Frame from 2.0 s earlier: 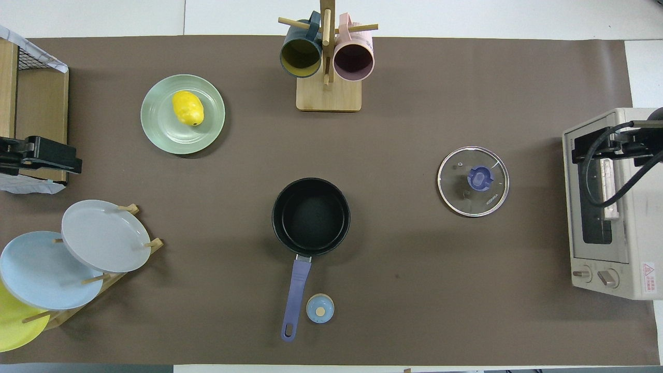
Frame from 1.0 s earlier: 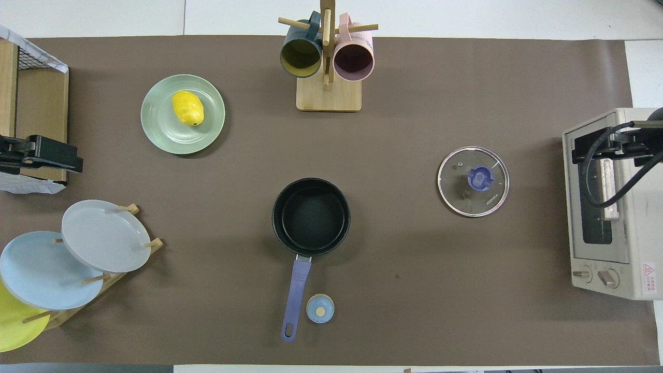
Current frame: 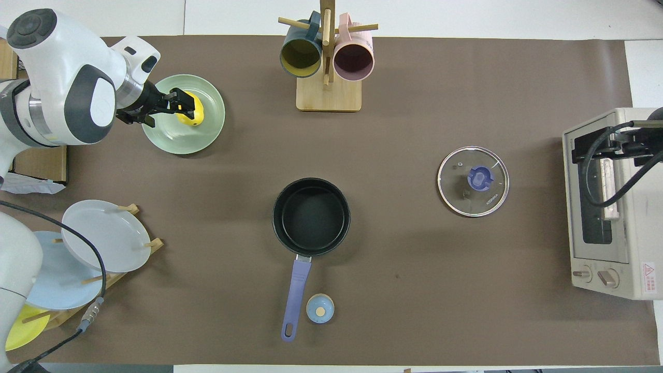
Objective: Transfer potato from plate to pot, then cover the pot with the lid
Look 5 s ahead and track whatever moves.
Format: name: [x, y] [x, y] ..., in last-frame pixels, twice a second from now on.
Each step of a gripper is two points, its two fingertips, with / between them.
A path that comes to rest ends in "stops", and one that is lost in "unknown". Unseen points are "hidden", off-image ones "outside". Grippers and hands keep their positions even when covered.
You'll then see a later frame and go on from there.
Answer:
yellow potato: [187, 108] [187, 108] [187, 108] [187, 108] [185, 111] [173, 116] [195, 154] [263, 201] [300, 214] hidden hidden
robot's left gripper: [188, 114]/[152, 123] [198, 105]/[163, 116] [200, 103]/[166, 115] [203, 103]/[169, 116] [195, 108]/[173, 116] [186, 107]/[161, 115] [206, 155]/[174, 165] [302, 210]/[274, 217] [328, 216]/[303, 221] [324, 220]/[299, 224] [323, 227]/[299, 230]

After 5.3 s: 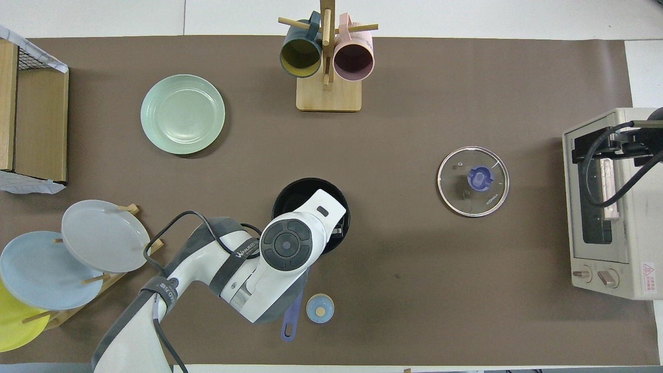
robot's left gripper: [325, 229]/[301, 232] [330, 226]/[296, 229] [292, 202]/[248, 206] [133, 174]/[78, 173] [95, 184]/[40, 180] [79, 183]/[20, 180] [77, 175]/[17, 173] [85, 175]/[26, 173] stops
robot's right gripper: [635, 159]/[576, 157] [635, 159]/[576, 157] [635, 159]/[576, 157] [635, 160]/[576, 158] [639, 161]/[579, 159] [639, 161]/[579, 159] [638, 161]/[579, 159] [637, 161]/[578, 159] [637, 161]/[578, 160] [629, 162]/[571, 161] [549, 159]/[502, 163]

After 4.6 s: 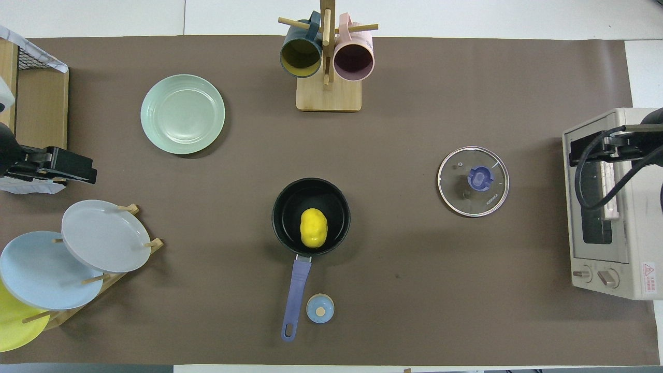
glass lid with blue knob: [473, 181] [473, 181] [473, 181] [473, 181] [473, 181] [473, 181] [473, 181] [459, 179] [375, 200] hidden hidden
robot's right gripper: [615, 160]/[558, 161] [538, 158]/[494, 164] [502, 169]/[465, 180] [499, 170]/[465, 187] [498, 174]/[464, 188] [495, 174]/[461, 187] [489, 175]/[466, 184] [462, 164]/[434, 172] [380, 193]/[348, 196] [336, 215]/[305, 216] [328, 217]/[299, 219]

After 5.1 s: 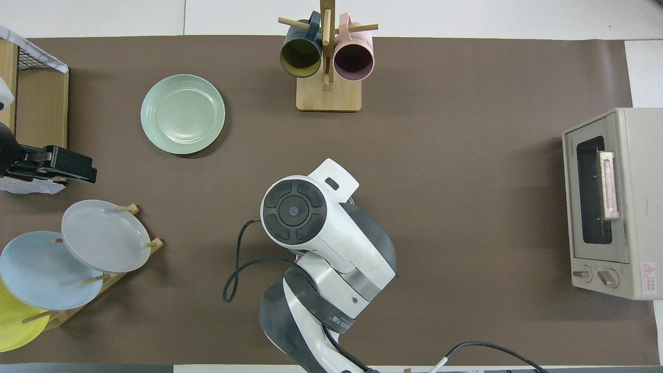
robot's right gripper: [328, 216]/[299, 218] [327, 216]/[298, 218] [325, 215]/[297, 218] [324, 215]/[296, 217] [329, 213]/[291, 217] [362, 189]/[317, 190] [501, 165]/[445, 165] [605, 175]/[543, 169] [617, 174]/[556, 167] [638, 173]/[578, 166] [637, 167]/[577, 162]

